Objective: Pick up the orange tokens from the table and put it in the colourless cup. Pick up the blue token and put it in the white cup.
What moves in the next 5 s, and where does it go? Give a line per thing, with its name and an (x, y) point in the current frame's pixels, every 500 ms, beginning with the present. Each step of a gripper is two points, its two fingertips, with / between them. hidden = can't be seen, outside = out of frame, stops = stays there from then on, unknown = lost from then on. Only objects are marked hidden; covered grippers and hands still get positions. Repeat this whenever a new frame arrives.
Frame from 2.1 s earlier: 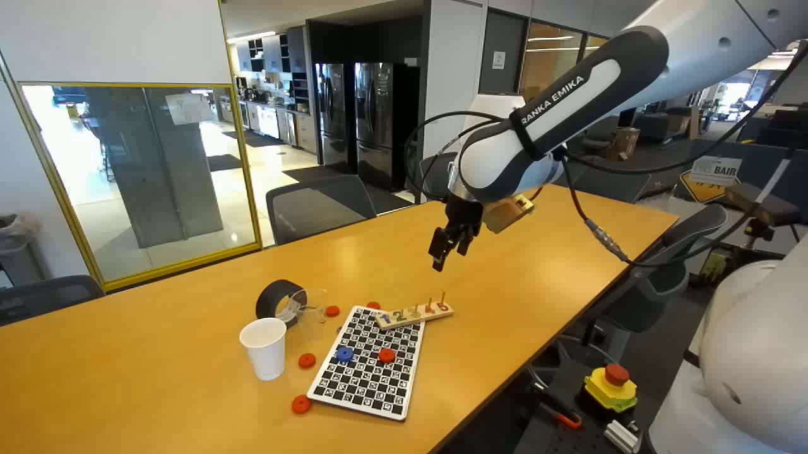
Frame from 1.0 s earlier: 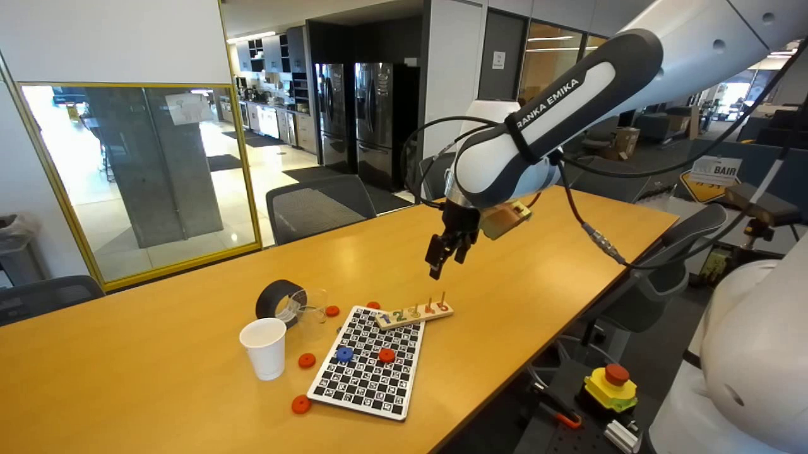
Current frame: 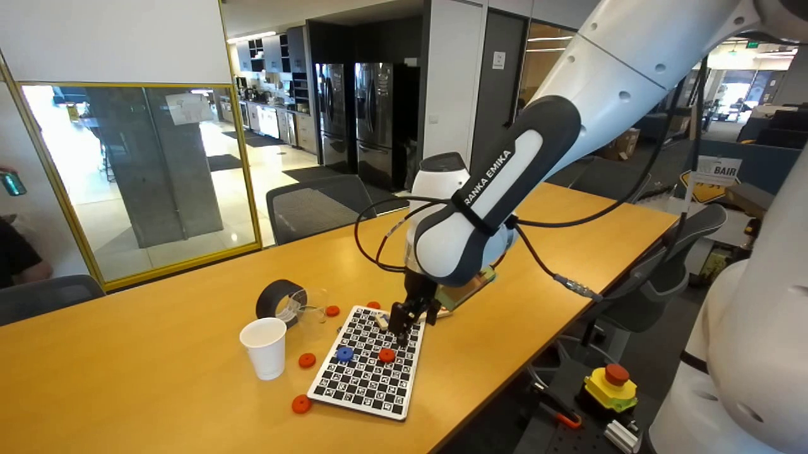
orange token: (386, 356) (386, 356) (386, 356) (386, 356) (386, 356) (389, 352) (367, 317) (342, 287) (324, 287) (314, 307) (310, 330)
gripper: (429, 323)/(402, 344) (415, 335)/(388, 354) (403, 340)/(376, 358) (402, 345)/(375, 363) (395, 348)/(377, 360) (392, 348)/(380, 355) (372, 311)/(359, 318) (344, 279)/(332, 286) (324, 284)/(313, 292) (319, 291)/(308, 298) (325, 284)/(303, 298)

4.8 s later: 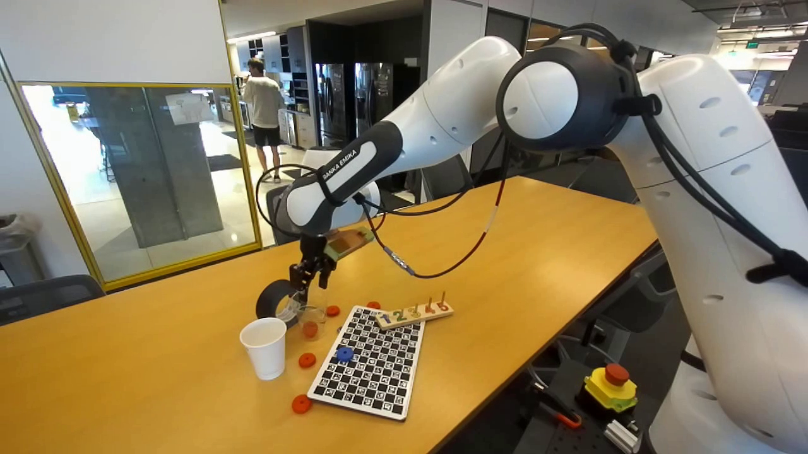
blue token: (345, 354) (345, 354) (345, 354) (345, 354) (345, 354) (345, 354) (345, 354) (345, 355) (335, 338) (318, 327) (298, 325)
gripper: (323, 287)/(305, 299) (334, 285)/(310, 302) (361, 314)/(337, 333) (363, 334)/(337, 354) (360, 345)/(331, 366) (361, 340)/(331, 359) (357, 344)/(332, 361) (348, 350)/(334, 359) (346, 334)/(332, 343) (313, 315)/(298, 325) (291, 313)/(277, 323)

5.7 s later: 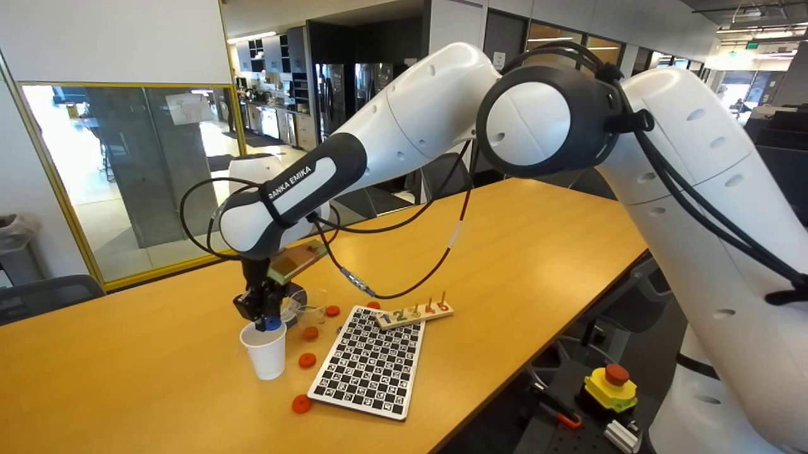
gripper: (276, 317)/(263, 328) (271, 321)/(257, 333) (280, 300)/(251, 322) (323, 264)/(292, 276) (378, 271)/(347, 277) (390, 290)/(359, 293) (389, 305)/(358, 306) (386, 302)/(356, 302) (388, 305)/(358, 304) (388, 307)/(359, 307) (379, 305)/(366, 305)

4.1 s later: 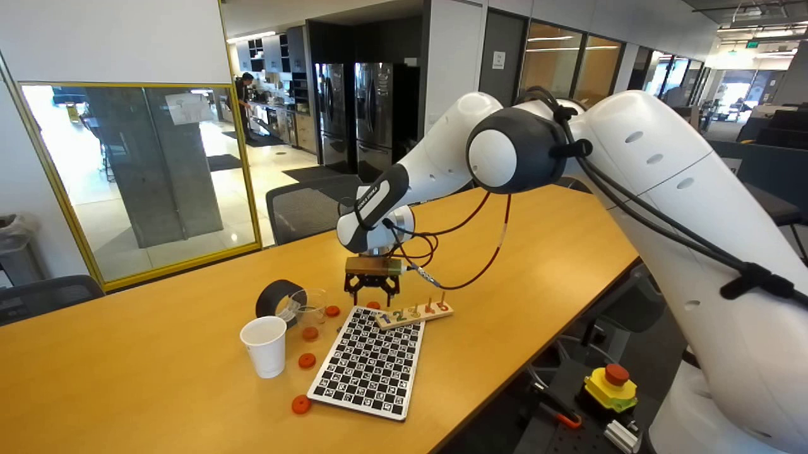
orange token: (374, 306) (372, 306) (371, 305) (359, 293) (337, 277) (313, 294) (312, 317) (316, 329) stops
gripper: (388, 305)/(358, 304) (386, 308)/(361, 307) (380, 305)/(366, 305) (377, 286)/(363, 286) (347, 276)/(332, 278) (322, 290)/(306, 294) (323, 291)/(300, 296) (336, 278)/(302, 285) (358, 272)/(325, 276) (351, 290)/(318, 288) (346, 300)/(315, 295)

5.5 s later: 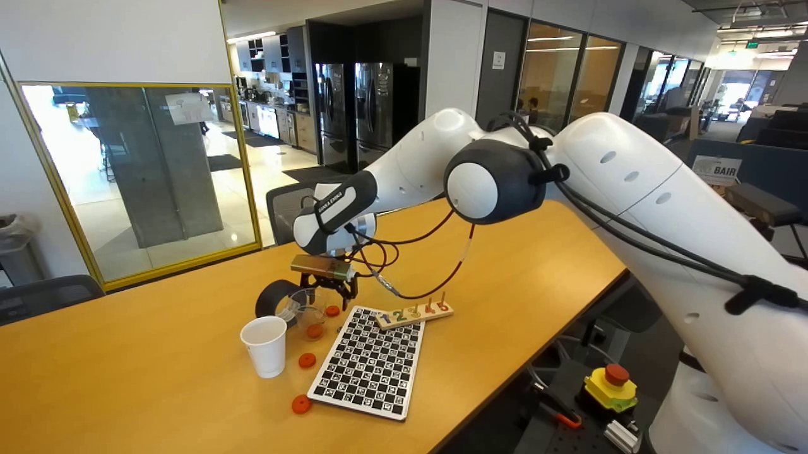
orange token: (332, 310) (332, 310) (335, 304) (338, 297) (341, 290) (329, 268) (313, 282) (312, 295) (314, 296) (308, 328) (308, 330)
gripper: (345, 308)/(315, 303) (346, 312)/(316, 307) (347, 313)/(320, 308) (344, 313)/(331, 312) (350, 292)/(337, 291) (339, 265)/(324, 265) (319, 288)/(303, 289) (325, 298)/(310, 300) (324, 298)/(309, 300) (326, 293)/(302, 297) (333, 278)/(300, 287)

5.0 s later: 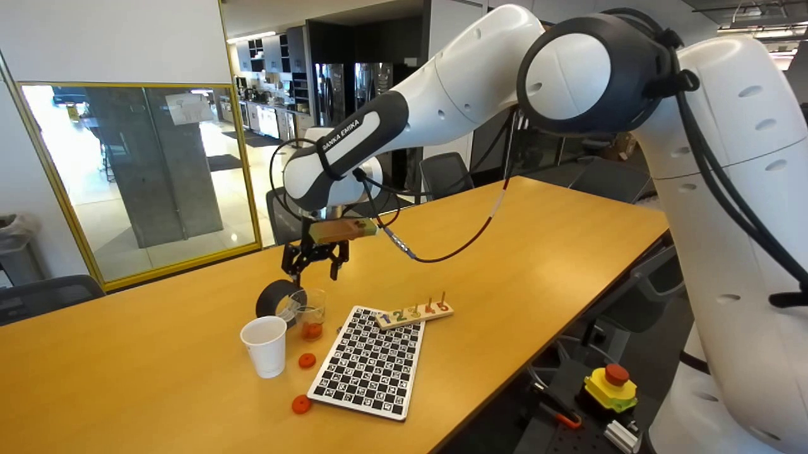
orange token: (307, 361) (307, 361) (307, 361) (307, 361) (307, 361) (307, 361) (307, 361) (307, 361) (312, 357) (319, 337) (323, 310)
gripper: (333, 278)/(300, 287) (343, 303)/(314, 324) (338, 324)/(313, 350) (335, 340)/(308, 365) (325, 342)/(297, 366) (322, 345)/(293, 368) (320, 348)/(291, 371) (315, 354)/(297, 368) (315, 355)/(302, 364) (327, 335)/(314, 344) (329, 301)/(315, 309)

